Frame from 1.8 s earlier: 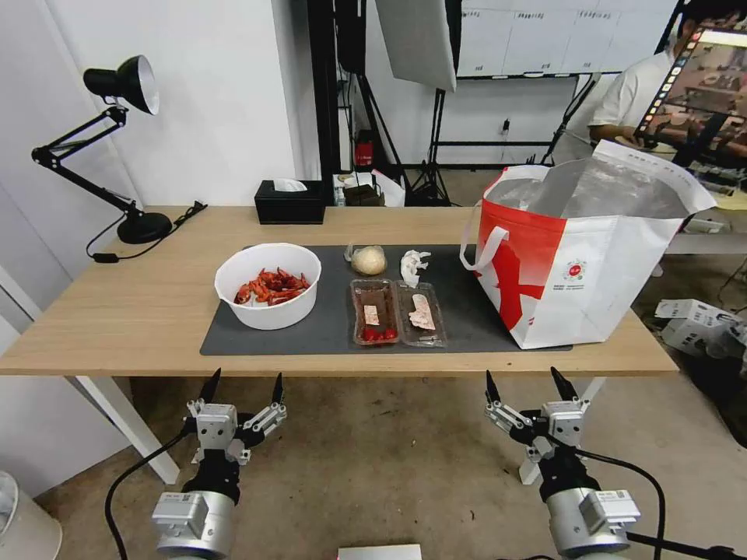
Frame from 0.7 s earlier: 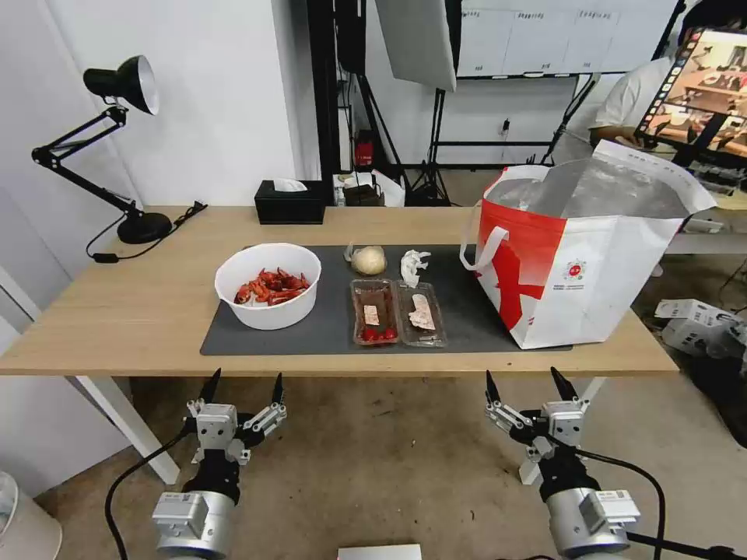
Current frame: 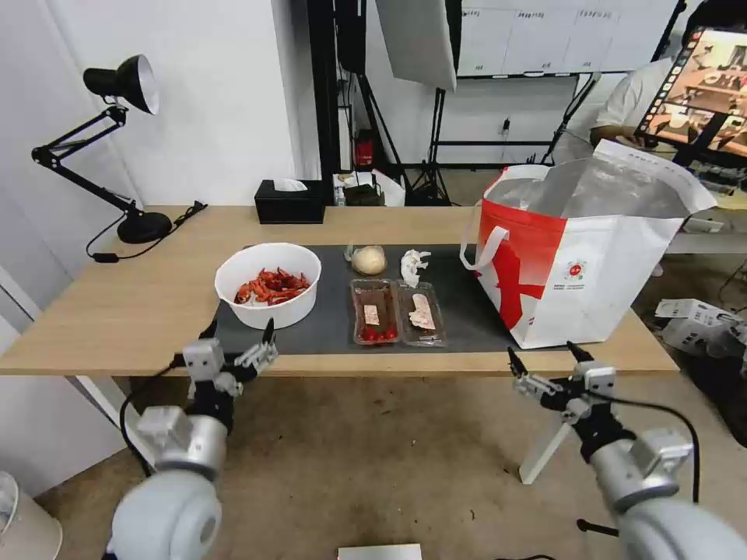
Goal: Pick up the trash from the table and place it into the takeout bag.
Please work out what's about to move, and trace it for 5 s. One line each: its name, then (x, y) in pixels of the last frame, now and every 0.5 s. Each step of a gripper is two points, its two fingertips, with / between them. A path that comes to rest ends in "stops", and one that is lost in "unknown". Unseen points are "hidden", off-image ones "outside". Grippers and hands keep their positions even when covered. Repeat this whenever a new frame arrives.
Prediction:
left gripper: (217, 317)/(272, 317) (226, 312)/(280, 310) (230, 323)/(282, 321) (229, 324)/(282, 323) (226, 329)/(279, 327) (222, 333)/(275, 331) (225, 337)/(277, 337) (228, 341)/(279, 342) (226, 343)/(277, 343) stops
right gripper: (509, 347)/(567, 341) (517, 327)/(573, 318) (494, 331)/(543, 323) (493, 333)/(542, 323) (456, 326)/(500, 334) (419, 319)/(459, 345) (405, 314)/(441, 344) (397, 311)/(431, 340) (396, 307)/(429, 336) (401, 299)/(436, 326) (395, 287)/(441, 304)

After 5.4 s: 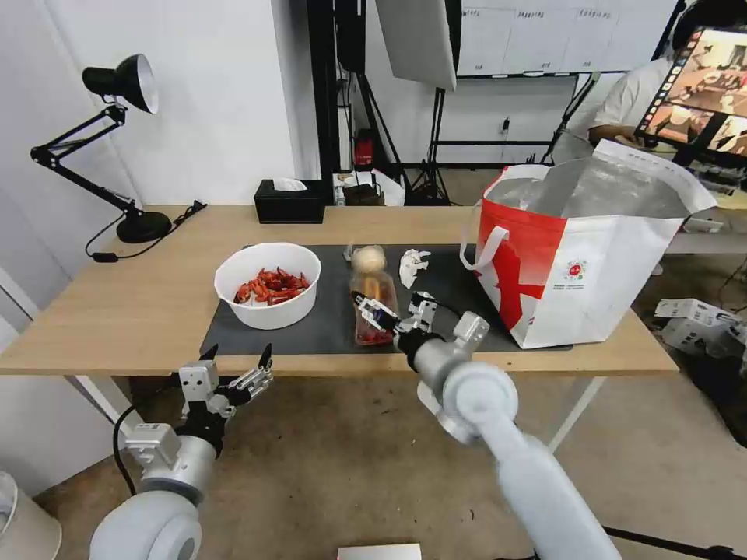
left gripper: (218, 343)/(270, 343) (217, 342)/(270, 341) (226, 338)/(279, 336) (247, 336)/(296, 332) (286, 334)/(324, 323) (300, 334)/(330, 312) (312, 334)/(341, 306) (330, 330)/(354, 303) (344, 328)/(364, 303) (349, 329)/(368, 307) (352, 327)/(373, 306)
right gripper: (353, 292)/(410, 294) (372, 278)/(437, 278) (372, 241)/(405, 222) (363, 270)/(375, 260) (367, 288)/(378, 292) (352, 288)/(364, 296) (358, 289)/(370, 296) (365, 290)/(376, 298) stops

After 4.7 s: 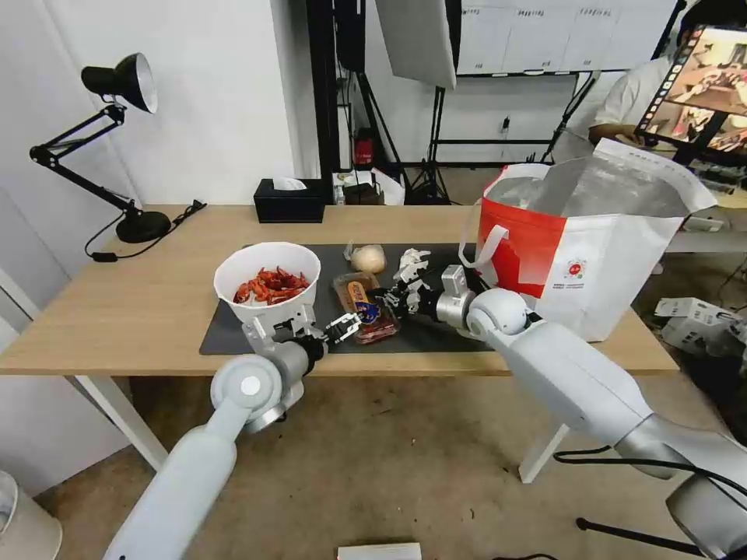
clear plastic clamshell box: (366, 308) (366, 308) (366, 308) (360, 307) (356, 292) (371, 215) (429, 128) (546, 110) (585, 170) hidden hidden
left gripper: (350, 330)/(370, 309) (354, 326)/(376, 303) (358, 321)/(365, 313) (352, 320)/(355, 316) (347, 308)/(351, 305) (361, 239)/(364, 235) (417, 159)/(419, 154) (522, 143)/(524, 139) (559, 180)/(565, 164) (552, 181)/(576, 162) (465, 201)/(503, 200)
right gripper: (369, 292)/(379, 300) (368, 293)/(379, 301) (368, 294)/(379, 301) (368, 286)/(380, 288) (393, 251)/(405, 249) (447, 305)/(482, 296) (480, 361)/(532, 348) (474, 376)/(524, 363) (472, 378)/(522, 366) (476, 376)/(527, 365) (483, 371)/(536, 360)

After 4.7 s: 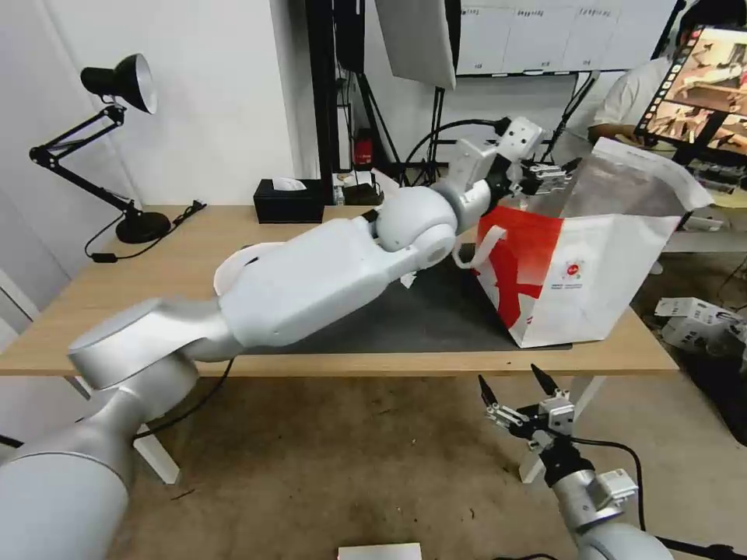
left gripper: (549, 175)/(581, 159) (409, 219)/(451, 228) (293, 285)/(341, 304) (241, 349)/(291, 359) (235, 359)/(286, 368) (232, 365)/(282, 373) (223, 367)/(274, 373) (214, 368)/(267, 373) (216, 370)/(267, 374) stops
right gripper: (480, 374)/(531, 363) (486, 368)/(539, 358) (487, 367)/(542, 358) (485, 375)/(539, 366) (474, 373)/(526, 363) (442, 361)/(489, 345) (419, 314)/(466, 303) (395, 268)/(442, 262) (389, 259)/(437, 255) (386, 264)/(437, 259) (392, 266)/(432, 261)

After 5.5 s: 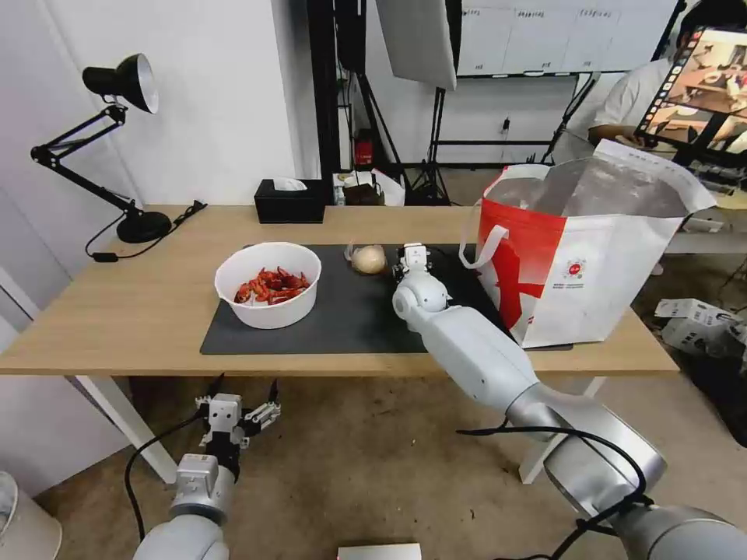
crumpled white tissue: hidden hidden (425, 230) (490, 201) (555, 172) (594, 154) hidden hidden hidden hidden hidden
right gripper: (406, 267)/(416, 265) (407, 267)/(416, 265) (420, 233)/(428, 232) (485, 206)/(493, 204) (549, 178)/(558, 177) (580, 165)/(597, 162) (560, 176)/(598, 166) (539, 187)/(600, 170) (538, 192)/(593, 170) (537, 197)/(586, 170) (525, 202)/(573, 180)

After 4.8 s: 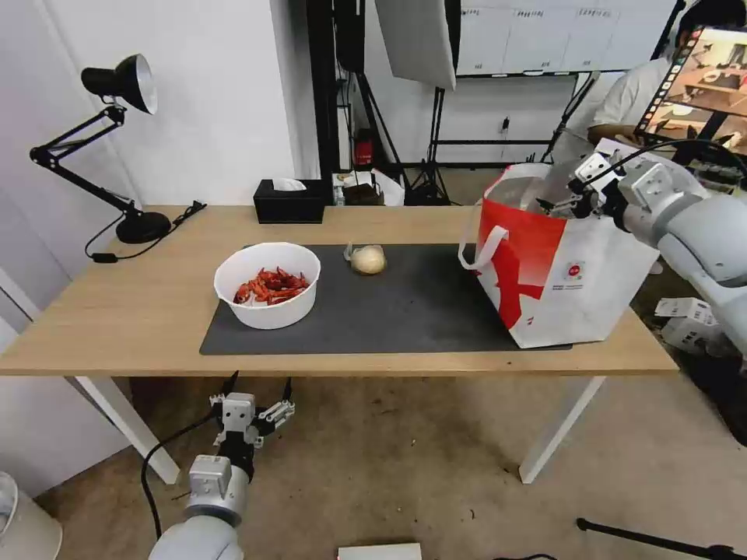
left gripper: (238, 370)/(289, 376) (233, 360)/(286, 364) (228, 361)/(281, 365) (227, 374)/(279, 378) (229, 376)/(281, 379) (230, 375)/(282, 378) (229, 374)/(282, 378) (225, 373)/(278, 377) (217, 376)/(271, 379) (214, 375)/(267, 377) (211, 374)/(264, 376)
right gripper: (536, 200)/(582, 170) (509, 207)/(558, 194) (497, 263)/(550, 260) (498, 347)/(553, 342) (491, 356)/(545, 349) (483, 362)/(536, 354) (469, 359)/(517, 346) (419, 314)/(465, 300) (379, 251)/(420, 240) (359, 255)/(393, 240) (349, 258)/(375, 242)

